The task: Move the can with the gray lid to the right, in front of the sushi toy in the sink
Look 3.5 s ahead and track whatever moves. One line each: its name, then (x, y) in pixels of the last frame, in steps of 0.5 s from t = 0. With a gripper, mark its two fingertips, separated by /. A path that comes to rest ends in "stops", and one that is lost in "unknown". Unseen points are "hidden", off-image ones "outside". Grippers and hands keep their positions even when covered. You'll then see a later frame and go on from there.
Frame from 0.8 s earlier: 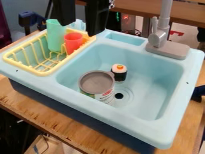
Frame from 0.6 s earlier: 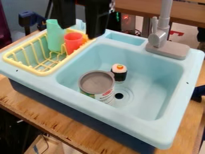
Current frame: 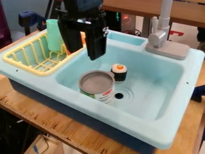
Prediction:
can with gray lid: (97, 89) (97, 89) (97, 89) (97, 89) (99, 90) (103, 91) (117, 97) (121, 99)
black robot gripper: (77, 50)/(96, 58) (76, 58)/(93, 65) (75, 66)/(92, 72) (78, 72)/(94, 78) (84, 75)/(102, 80) (92, 78)/(110, 83) (124, 82)/(143, 85) (136, 79)/(156, 81)

